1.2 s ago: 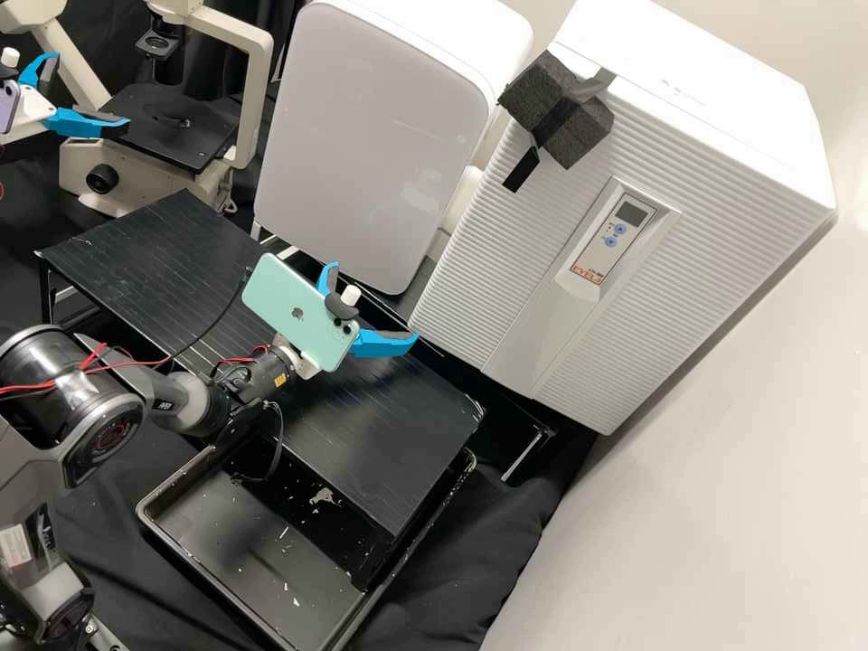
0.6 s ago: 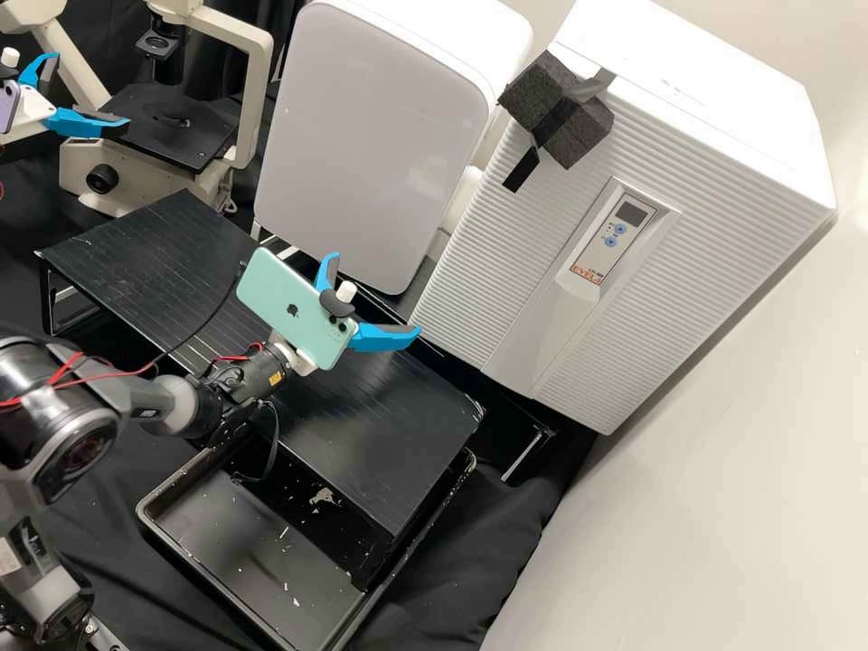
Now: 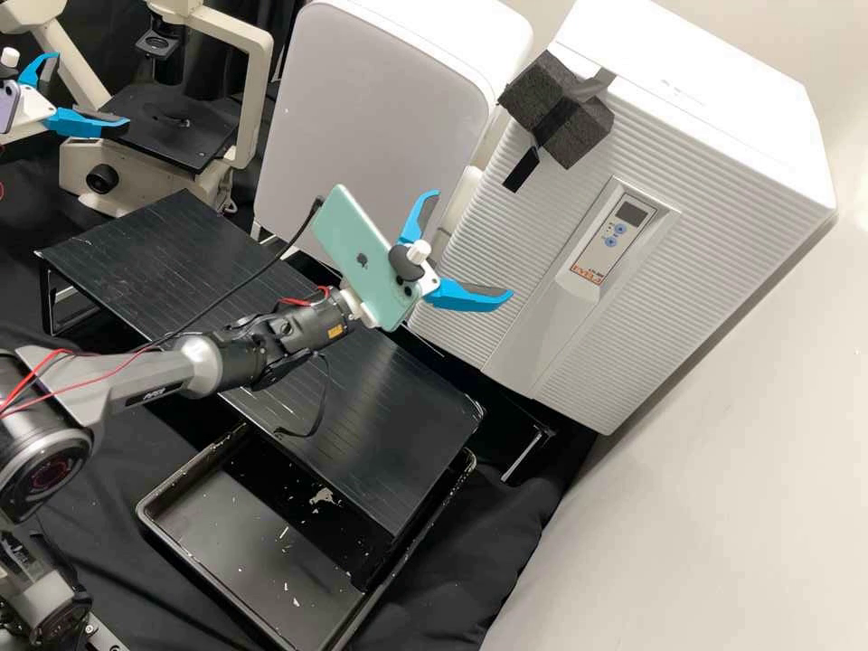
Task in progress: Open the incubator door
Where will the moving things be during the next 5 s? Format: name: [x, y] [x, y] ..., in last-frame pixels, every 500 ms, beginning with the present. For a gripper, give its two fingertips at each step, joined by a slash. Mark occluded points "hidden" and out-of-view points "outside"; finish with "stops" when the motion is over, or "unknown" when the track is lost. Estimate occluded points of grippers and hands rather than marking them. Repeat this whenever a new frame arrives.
white ribbed incubator door: [601, 255] [601, 255] [601, 255] [601, 255] [601, 255] [601, 256] [601, 257] [601, 259] [601, 262] [601, 267] [602, 274]
right gripper: [438, 193]/[513, 292] [459, 193]/[528, 293] [469, 195]/[531, 285] [469, 199]/[523, 273] [469, 202]/[515, 260] [469, 204]/[510, 253] [468, 206]/[506, 253] [467, 209]/[502, 252] [464, 214]/[498, 255] [462, 229]/[491, 267] [460, 247]/[483, 280]

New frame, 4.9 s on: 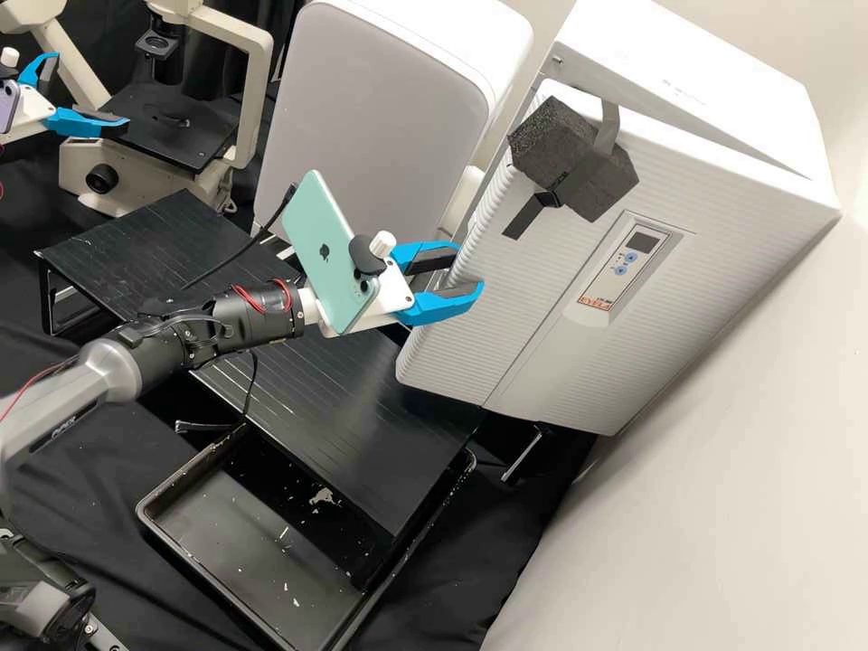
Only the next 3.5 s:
white ribbed incubator door: [602, 274] [602, 274] [603, 275] [606, 284] [613, 301] [627, 326] [648, 356] [650, 361]
right gripper: [460, 248]/[483, 281] [461, 244]/[483, 278] [463, 247]/[484, 284] [471, 257]/[494, 316] [483, 289]/[505, 386] [504, 332]/[504, 464] [503, 301]/[503, 461] [447, 199]/[490, 344]

